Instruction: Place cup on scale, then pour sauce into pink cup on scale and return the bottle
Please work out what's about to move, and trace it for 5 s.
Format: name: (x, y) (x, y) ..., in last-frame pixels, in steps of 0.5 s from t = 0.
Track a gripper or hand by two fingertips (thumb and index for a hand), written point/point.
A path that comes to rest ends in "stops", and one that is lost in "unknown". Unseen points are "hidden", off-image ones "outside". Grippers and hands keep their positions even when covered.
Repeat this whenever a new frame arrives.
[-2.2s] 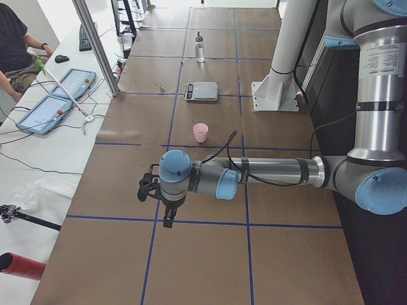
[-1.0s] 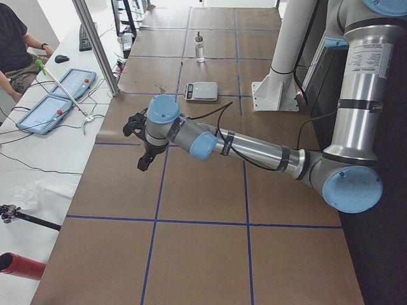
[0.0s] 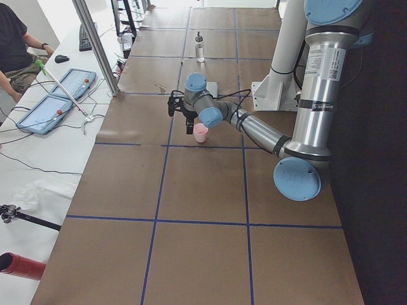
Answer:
pink cup: (200, 132) (200, 132) (200, 132) (200, 132) (201, 124) (200, 105) (198, 79) (201, 79) (204, 81) stops
robot's left gripper: (189, 133)/(189, 118) (201, 140)/(199, 126) (204, 143)/(203, 130) (204, 142)/(203, 133) (203, 133)/(203, 133) (200, 106)/(200, 106) (201, 80)/(201, 80) (206, 80)/(205, 80) (208, 84)/(208, 83) (209, 85)/(208, 83) (213, 80)/(208, 70)

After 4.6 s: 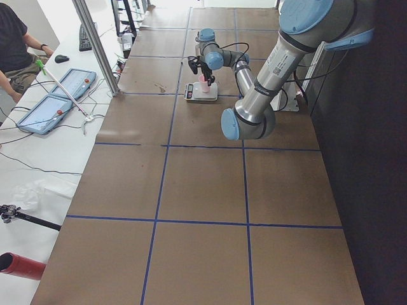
robot's left gripper: (210, 85)/(207, 82) (213, 79)/(207, 69) (205, 80)/(200, 68) (194, 83)/(190, 70) (185, 90)/(183, 76) (173, 114)/(175, 100) (162, 144)/(171, 130) (159, 150)/(168, 136) stops
robot's right gripper: (199, 0)/outside outside outside (214, 14)/(217, 10) (217, 30)/(219, 24) (215, 39)/(217, 33) (208, 46)/(211, 39) (205, 50)/(207, 42) (204, 54)/(206, 45) (203, 54)/(205, 45) (200, 53)/(203, 45)

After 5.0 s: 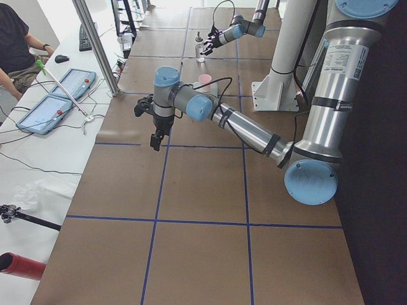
robot's left gripper: (157, 150)/(167, 136) (157, 150)/(167, 136) (157, 149)/(167, 135) (158, 150)/(167, 136) (158, 151)/(167, 137) (155, 169)/(168, 155) (151, 199)/(165, 181) (149, 209)/(163, 190) (150, 211)/(163, 192) stops
robot's right gripper: (201, 53)/(203, 45) (199, 53)/(201, 44) (197, 52)/(199, 45) (197, 50)/(197, 42) (197, 49)/(195, 41) (198, 53)/(195, 44) (199, 58)/(196, 48) (201, 60)/(197, 51) (200, 59)/(196, 50) (198, 58)/(194, 51) (196, 56)/(192, 50)

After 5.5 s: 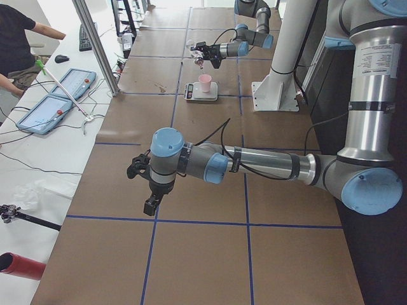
clear glass sauce bottle: (196, 55) (197, 56) (200, 58) (200, 58) (200, 55) (200, 51) (200, 47) (202, 46) stops
robot's left gripper: (152, 213)/(165, 194) (152, 212)/(165, 193) (152, 212)/(165, 193) (150, 211)/(164, 192) (149, 210)/(162, 191) (148, 210)/(162, 191) (148, 209)/(161, 190) stops
robot's right gripper: (195, 55)/(191, 49) (196, 59)/(193, 51) (199, 63)/(196, 54) (201, 64)/(197, 55) (202, 60)/(198, 51) (200, 57)/(198, 50) (200, 51)/(199, 45) (202, 49)/(201, 43) stops

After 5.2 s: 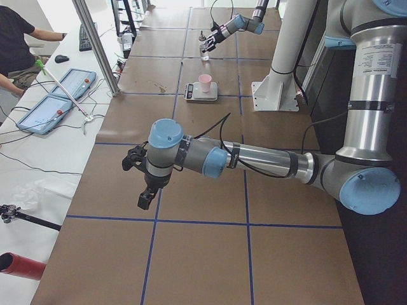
human hand on the right: (63, 38)/(67, 34) (58, 44)/(62, 41) (53, 50)/(57, 48) (48, 56)/(52, 56) (47, 58)/(51, 58) (47, 59)/(50, 59) (48, 58)/(51, 58) stops
robot's left gripper: (146, 207)/(160, 188) (146, 207)/(160, 188) (146, 205)/(160, 186) (146, 204)/(160, 185) (146, 204)/(160, 186) (147, 205)/(161, 186) (147, 204)/(161, 185) (146, 200)/(161, 182) (150, 205)/(163, 187) (159, 218)/(171, 198) (164, 229)/(175, 207)
robot's right gripper: (203, 51)/(203, 46) (204, 52)/(204, 45) (209, 54)/(208, 47) (216, 51)/(214, 44) (225, 45)/(223, 36) (225, 33)/(224, 25) (216, 22)/(214, 13) (206, 9)/(203, 1) outside outside (203, 6)/(202, 1)

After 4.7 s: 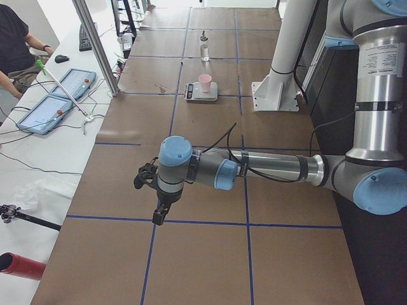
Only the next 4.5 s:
robot's left gripper: (161, 223)/(173, 202) (166, 232)/(176, 210) (168, 236)/(178, 214) (169, 232)/(176, 209) stops

